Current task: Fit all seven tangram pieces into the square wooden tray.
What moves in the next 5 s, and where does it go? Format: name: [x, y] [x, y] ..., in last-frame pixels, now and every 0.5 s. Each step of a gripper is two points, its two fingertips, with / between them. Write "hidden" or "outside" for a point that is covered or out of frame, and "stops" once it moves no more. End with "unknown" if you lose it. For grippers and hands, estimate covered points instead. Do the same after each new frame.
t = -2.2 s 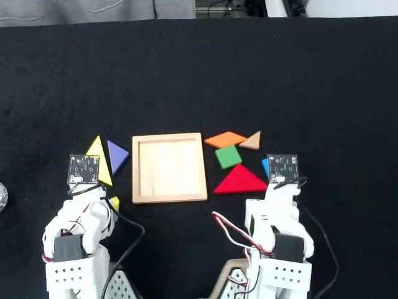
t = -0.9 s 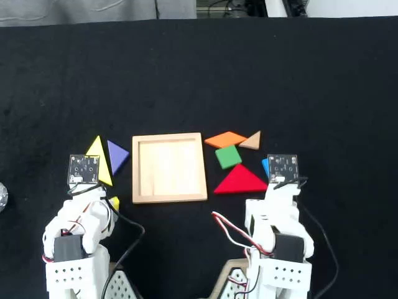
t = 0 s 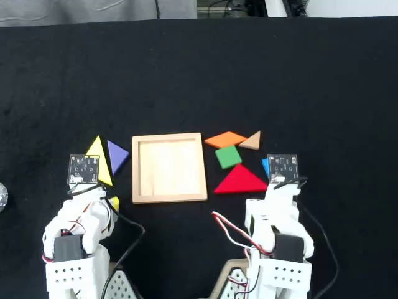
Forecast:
left gripper: [116, 197]/[93, 197] [116, 197]/[93, 197] [116, 197]/[93, 197] [116, 197]/[93, 197] [116, 197]/[93, 197] [116, 197]/[93, 197] [116, 197]/[93, 197] [116, 197]/[93, 197] [125, 180]/[101, 179] [133, 156]/[108, 156] [113, 159]/[87, 160]
right gripper: [261, 201]/[275, 199] [261, 201]/[275, 199] [261, 201]/[275, 199] [261, 201]/[275, 199] [261, 201]/[275, 199] [261, 201]/[275, 199] [261, 201]/[275, 199] [261, 201]/[275, 199] [257, 181]/[275, 180] [248, 156]/[271, 154] [228, 158]/[251, 154]

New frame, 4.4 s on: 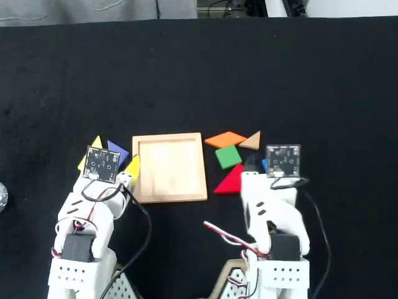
left gripper: [137, 156]/[112, 155] [117, 158]/[91, 159] [104, 159]/[79, 162] [103, 158]/[78, 161] [103, 156]/[77, 159] [102, 159]/[77, 161] [103, 162]/[77, 164] [107, 161]/[74, 167] [111, 160]/[72, 170] stops
right gripper: [252, 155]/[275, 154] [232, 157]/[255, 154] [228, 159]/[250, 154] [247, 159]/[266, 152] [256, 147]/[273, 140] [248, 150]/[267, 145] [239, 157]/[260, 152] [239, 155]/[259, 150] [238, 153]/[258, 149] stops

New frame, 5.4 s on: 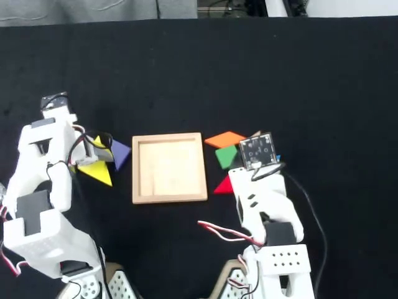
large yellow triangle: [96, 163] [96, 163] [96, 163] [96, 161] [116, 140] [169, 165] [169, 175] [170, 183] stops
left gripper: [113, 159]/[74, 171] [109, 158]/[77, 170] [109, 159]/[77, 171] [108, 157]/[79, 169] [124, 148]/[101, 141] [166, 176]/[161, 156] [167, 185]/[162, 166] [167, 193]/[161, 174] [163, 191]/[157, 171] [155, 182]/[151, 163] [156, 183]/[150, 166]
right gripper: [238, 151]/[258, 148] [238, 151]/[258, 148] [238, 151]/[258, 148] [238, 151]/[258, 148] [250, 149]/[271, 147] [293, 147]/[313, 151] [300, 145]/[318, 151] stops

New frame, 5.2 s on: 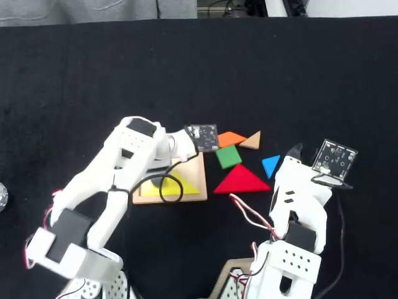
large red triangle: [241, 182] [241, 182] [241, 182] [241, 182] [241, 182] [240, 182] [239, 182] [238, 183] [238, 184] [235, 177] [214, 163]
left gripper: [159, 187]/[152, 170] [126, 168]/[101, 161] [107, 160]/[72, 161] [107, 166]/[73, 168] [106, 164]/[72, 168] [106, 163]/[72, 168] [106, 163]/[72, 168] [106, 163]/[72, 168] [106, 163]/[72, 168] [106, 163]/[72, 168] [98, 162]/[64, 168]
right gripper: [302, 143]/[318, 149] [277, 144]/[296, 147] [246, 155]/[265, 151] [229, 179]/[240, 164] [242, 193]/[244, 171] [242, 194]/[245, 169] [241, 193]/[244, 167] [241, 193]/[244, 167] [241, 194]/[244, 170] [237, 188]/[241, 165] [211, 174]/[222, 155]

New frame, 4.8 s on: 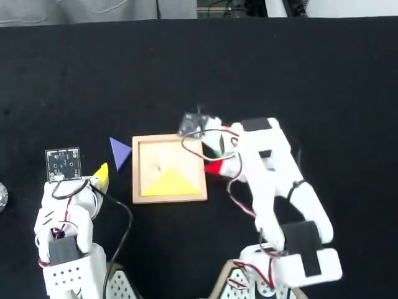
large red triangle: [231, 166] [188, 158] [162, 148] [155, 154] [149, 161] [150, 165] [153, 167] [154, 168] [152, 169] stops
left gripper: [106, 163]/[72, 168] [86, 159]/[51, 169] [81, 157]/[46, 169] stops
right gripper: [230, 176]/[237, 156] [183, 170]/[198, 154] [154, 156]/[174, 148] [147, 160]/[168, 154] [140, 165]/[163, 160] [139, 167]/[162, 161] [143, 167]/[163, 161] [154, 164]/[171, 157] [164, 167]/[177, 160] [164, 172]/[177, 164] [159, 173]/[172, 164]

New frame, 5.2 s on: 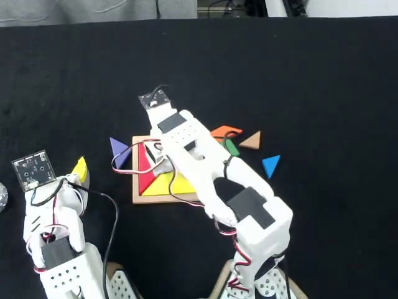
large yellow triangle: [170, 184] [170, 184] [170, 184] [169, 185] [169, 185] [169, 185] [169, 185] [169, 185] [166, 190] [163, 197] [163, 197]
orange parallelogram: [222, 134] [222, 134] [222, 134] [222, 134] [222, 134] [222, 134] [222, 134] [222, 134] [226, 141] [239, 154] [251, 158]
green square: [226, 151] hidden [226, 151] [226, 151] [226, 151] [226, 151] [226, 151] [226, 151] [229, 157] [239, 171] [246, 178]
square wooden tray: [169, 168] [169, 168] [169, 168] [169, 168] [169, 168] [169, 168] [169, 168] [169, 168] [168, 173] [167, 181] [167, 181]
right gripper: [157, 171]/[170, 163] [166, 161]/[178, 154] [164, 163]/[176, 156] [163, 168]/[175, 160] [190, 149]/[203, 144] [213, 134]/[228, 131] [222, 131]/[238, 129] [223, 129]/[238, 128] [204, 139]/[220, 136] [218, 152]/[234, 148] [232, 155]/[248, 149]

